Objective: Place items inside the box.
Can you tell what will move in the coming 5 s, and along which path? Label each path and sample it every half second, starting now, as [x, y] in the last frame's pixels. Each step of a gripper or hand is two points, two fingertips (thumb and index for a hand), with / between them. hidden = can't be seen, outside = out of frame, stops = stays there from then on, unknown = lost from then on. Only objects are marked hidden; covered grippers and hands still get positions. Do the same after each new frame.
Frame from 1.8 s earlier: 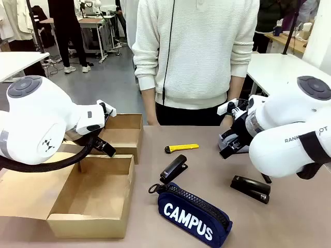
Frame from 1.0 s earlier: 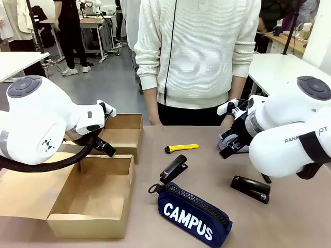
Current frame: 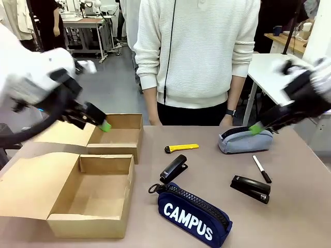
white pen with black cap: [262, 169] [262, 169] [262, 169] [262, 169] [262, 169] [253, 155] [224, 128] [162, 127] [112, 129] [111, 137] [113, 138]
hand on the left: [162, 133]/[158, 142] [162, 133]/[158, 142] [162, 133]/[158, 142] [162, 133]/[157, 142] [160, 131]/[155, 140] [166, 124]/[162, 132] [173, 113]/[171, 119] [142, 119]/[138, 125] [116, 128]/[110, 134] [145, 117]/[140, 123] [151, 118]/[147, 126]
hand on the right: [217, 132]/[220, 142] [217, 132]/[220, 142] [217, 132]/[220, 142] [214, 113]/[212, 120] [235, 134]/[240, 144] [252, 158]/[266, 169] [238, 128]/[246, 134] [219, 123]/[222, 129] [207, 122]/[208, 129] [213, 130]/[216, 139] [209, 130]/[212, 140]
robot's left gripper: [110, 129]/[88, 126] [0, 90]/[2, 112] outside outside stops
robot's right gripper: [274, 131]/[254, 131] outside outside outside [328, 130]/[317, 110] outside outside outside [280, 149]/[268, 145] [277, 150]/[266, 148] [253, 153]/[232, 150]

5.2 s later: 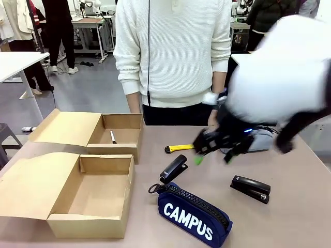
yellow utility knife: [182, 148] hidden [182, 148] [182, 148] hidden hidden [113, 131] [107, 138] stops
black stapler: [174, 169] [174, 169] [174, 169] [174, 169] [174, 169] [174, 169] [174, 169] [174, 169] [174, 167] [174, 163] [187, 172]
hand on the left: [141, 127]/[136, 136] [141, 127]/[136, 136] [153, 127]/[148, 135] [171, 127]/[167, 134] [180, 142]/[174, 147] [166, 131]/[160, 137] [118, 126]/[111, 131] [118, 128]/[108, 137] [135, 123]/[123, 132] [162, 124]/[157, 132] [143, 128]/[138, 137]
robot's right gripper: [225, 164]/[197, 163] [202, 169]/[174, 173] [185, 177]/[157, 169] [179, 180]/[157, 168] [181, 180]/[161, 168] [184, 178]/[164, 166] [184, 178]/[164, 166] [180, 172]/[174, 168] [179, 173]/[173, 169] [177, 167]/[176, 166] [185, 172]/[185, 172]

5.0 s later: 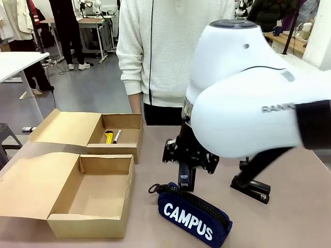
black stapler: [187, 172] [188, 200] [160, 200] [106, 195] [88, 190] [99, 188] [107, 190] [112, 193] [117, 196] stops
black stapler: [251, 189] [251, 189] [251, 189] [251, 189] [251, 189] [251, 189] [246, 183] [242, 176] hidden hidden hidden
hand on the left: [143, 128]/[138, 137] [140, 129]/[135, 138] [141, 129]/[135, 137] [154, 124]/[148, 132] [180, 113]/[177, 122] [222, 139]/[219, 150] [241, 164]/[236, 176] [218, 151]/[210, 163] [158, 112]/[150, 122] [132, 121]/[122, 127] [128, 128]/[118, 135]
robot's right gripper: [185, 172]/[185, 172] [182, 201]/[182, 201] [152, 198]/[152, 198] [90, 190]/[90, 190] [86, 192]/[86, 192] [104, 186]/[104, 186] [116, 190]/[96, 190] [120, 189]/[92, 188] [118, 187]/[88, 187] [115, 184]/[85, 182] [117, 186]/[85, 184]

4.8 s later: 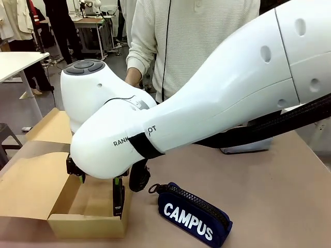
hand on the left: [127, 130]/[118, 136] [129, 126]/[119, 132] [135, 128]/[127, 135] [140, 130]/[134, 138] [142, 132]/[137, 140] [143, 133]/[137, 142] [146, 133]/[141, 142] [154, 131]/[149, 140] [174, 118]/[170, 124] [198, 154]/[189, 162] [200, 183]/[200, 198]
hand on the right: outside outside outside outside outside [208, 132]/[211, 141] [208, 131]/[212, 141] [211, 131]/[215, 141] [214, 132]/[217, 141] [216, 131]/[219, 140] [217, 129]/[220, 139]
robot's right gripper: [116, 183]/[85, 182] [116, 187]/[85, 185] [154, 180]/[121, 175] [192, 182]/[161, 171] [225, 161]/[200, 140] [319, 153]/[311, 119] [324, 164]/[330, 133] [330, 165]/outside [330, 165]/outside [330, 167]/outside [298, 159]/[291, 144]

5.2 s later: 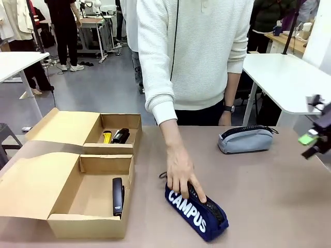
navy CAMPUS pencil case: [195, 208] [168, 124] [116, 113] [124, 130] [126, 134] stops
light grey pencil case: [246, 139] [246, 139] [246, 139] [246, 139] [246, 140] [246, 140] [247, 141] [248, 141] [251, 141] [262, 145] [274, 152]
hand on the left: [195, 183]/[204, 202] [165, 104]/[164, 114] [117, 100]/[111, 106] [129, 120]/[123, 125] [138, 130]/[130, 133] [140, 122]/[133, 124] [140, 96]/[138, 102] [140, 117]/[136, 124] [140, 130]/[135, 139] [141, 131]/[136, 139] [143, 125]/[138, 134]
hand on the right: [218, 129]/[221, 138] [217, 133]/[220, 142] [214, 134]/[217, 143] [213, 133]/[217, 143] [212, 133]/[215, 143] [211, 133]/[214, 143] [210, 133]/[213, 142] [206, 131]/[210, 140] [204, 130]/[208, 140] [206, 130]/[209, 139] [193, 115]/[197, 121]
robot's right gripper: [306, 158]/[302, 144] [302, 150]/[298, 138] [246, 129]/[238, 130] [245, 120]/[239, 125] [242, 124]/[244, 134] [242, 139]/[245, 149] [242, 143]/[243, 149] [243, 143]/[244, 148] [244, 144]/[245, 144] [254, 146]/[253, 146] [268, 152]/[267, 152]

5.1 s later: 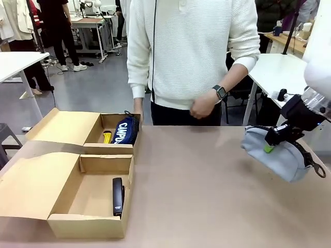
light grey pencil case: [277, 153] [248, 153] [218, 161] [187, 171] [188, 165] [189, 165] [189, 165] [189, 165] [137, 154] [85, 189] [88, 192]
cardboard box with hinged lid: [91, 134] [91, 134] [100, 133] [110, 132] [112, 134] stops
hand on the left: [143, 124]/[138, 133] [113, 112]/[101, 111] [118, 105]/[105, 105] [133, 99]/[120, 102] [140, 111]/[129, 110] [141, 115]/[135, 116] [142, 107]/[137, 113] [147, 123]/[143, 126] outside outside outside
hand on the right: [191, 112]/[194, 117] [103, 115]/[97, 129] [101, 120]/[97, 134] [120, 125]/[121, 138] [128, 129]/[132, 141] [131, 135]/[134, 142] [135, 134]/[137, 140] [176, 114]/[181, 120] outside outside outside
robot's right gripper: [267, 152]/[266, 152] [237, 150]/[236, 149] [209, 164]/[206, 163] [174, 173]/[171, 172] [189, 155]/[186, 153] [187, 157]/[184, 155] [187, 157]/[184, 155] [187, 157]/[184, 155] [146, 145]/[143, 143] [95, 174]/[93, 172] [95, 179]/[93, 177]

